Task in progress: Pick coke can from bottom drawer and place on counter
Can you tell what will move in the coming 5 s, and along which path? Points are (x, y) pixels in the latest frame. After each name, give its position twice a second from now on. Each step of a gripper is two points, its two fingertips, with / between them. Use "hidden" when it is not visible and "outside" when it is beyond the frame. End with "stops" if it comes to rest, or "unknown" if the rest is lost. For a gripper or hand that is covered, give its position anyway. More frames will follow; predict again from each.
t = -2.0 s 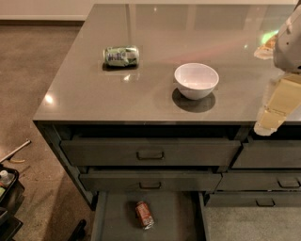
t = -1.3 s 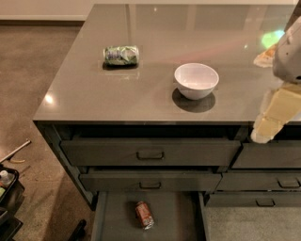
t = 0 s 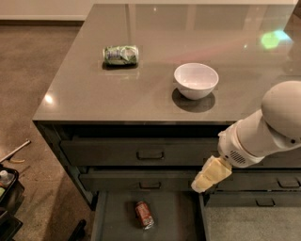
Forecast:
robot gripper: (196, 188)/(219, 136) (184, 211)/(209, 162) (169, 225)/(195, 183) (152, 236)/(179, 200) (146, 239)/(175, 212) (154, 239)/(178, 216) (156, 239)/(178, 218) (151, 239)/(173, 218) (146, 238)/(166, 213) (144, 236)/(164, 209) (148, 234)/(167, 209)

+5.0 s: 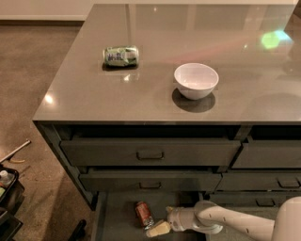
red coke can: (144, 215) (144, 215) (144, 215) (144, 215) (144, 215) (144, 215) (143, 216) (142, 216) (142, 217) (139, 220) (136, 223)
robot gripper: (148, 234)/(167, 209) (148, 232)/(169, 206) (143, 232)/(166, 207) (143, 229)/(168, 205) (141, 231)/(166, 206) (133, 236)/(156, 208) (127, 239)/(149, 209) (126, 238)/(147, 208) (126, 238)/(146, 209) (128, 233)/(143, 212) (130, 229)/(139, 215)

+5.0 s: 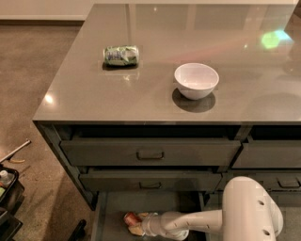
red coke can: (136, 223) (138, 222) (149, 217) (159, 222) (166, 224) (171, 218) (175, 212) (183, 203) (185, 195) (174, 168) (151, 142)
robot gripper: (130, 229)/(139, 215) (132, 229)/(140, 214) (143, 225)/(151, 209) (154, 230)/(163, 213) (161, 233)/(170, 215) (166, 228)/(173, 208) (172, 225)/(176, 201) (180, 217)/(183, 189) (182, 210)/(184, 181) (175, 183)/(172, 153) (155, 157)/(147, 127)

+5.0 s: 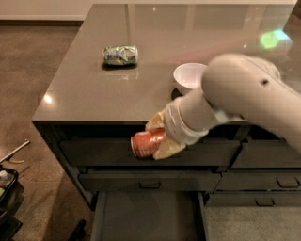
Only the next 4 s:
red coke can: (151, 142) (119, 118) (108, 111) (119, 95) (134, 78) (139, 71) (140, 68) (139, 69) (139, 71)
robot gripper: (155, 157)/(147, 127) (127, 132)/(114, 103) (117, 124)/(103, 95) (128, 108)/(113, 80) (143, 89)/(128, 64) (146, 83)/(134, 58) (147, 79)/(135, 56) (147, 80)/(134, 56) (146, 82)/(134, 58)

